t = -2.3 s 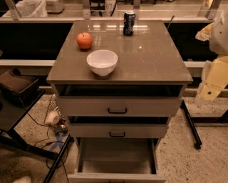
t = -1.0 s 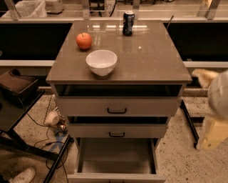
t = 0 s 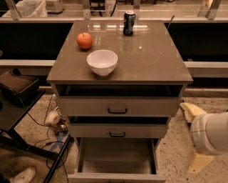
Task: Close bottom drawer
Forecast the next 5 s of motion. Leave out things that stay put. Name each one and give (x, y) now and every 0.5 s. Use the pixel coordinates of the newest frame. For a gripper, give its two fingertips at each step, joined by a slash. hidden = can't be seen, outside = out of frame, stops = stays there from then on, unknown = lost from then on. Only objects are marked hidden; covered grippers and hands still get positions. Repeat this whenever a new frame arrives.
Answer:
robot gripper with yellow fingers: (181, 104)/(188, 172) (162, 131)/(167, 180) (149, 143)/(154, 182) (144, 146)/(149, 182) (149, 147)/(153, 182) (157, 152)/(159, 182) (164, 158)/(164, 182) (161, 164)/(162, 182) (159, 168)/(159, 182) (155, 175)/(156, 182) (154, 176)/(154, 182)

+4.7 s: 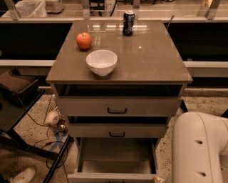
robot gripper with yellow fingers: (154, 177)/(155, 182) (153, 175)/(154, 181) (153, 174)/(154, 181) (153, 174)/(154, 181) (153, 175)/(154, 181) (153, 175)/(154, 181) (152, 180)/(153, 182) (152, 178)/(152, 182) (152, 178)/(152, 182) (153, 181)/(153, 182) (153, 182)/(153, 182)

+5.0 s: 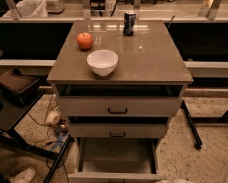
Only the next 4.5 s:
grey bottom drawer with black handle: (116, 161) (116, 160) (116, 158) (116, 155) (116, 153) (117, 148) (117, 145) stops
robot gripper with yellow fingers: (153, 182)/(153, 182) (149, 182)/(149, 182) (145, 178)/(146, 181) (142, 174)/(143, 177) (138, 169)/(139, 173) (136, 161)/(137, 164) (134, 153)/(135, 156) (134, 153)/(135, 155) (136, 152)/(137, 161) (136, 151)/(139, 168)

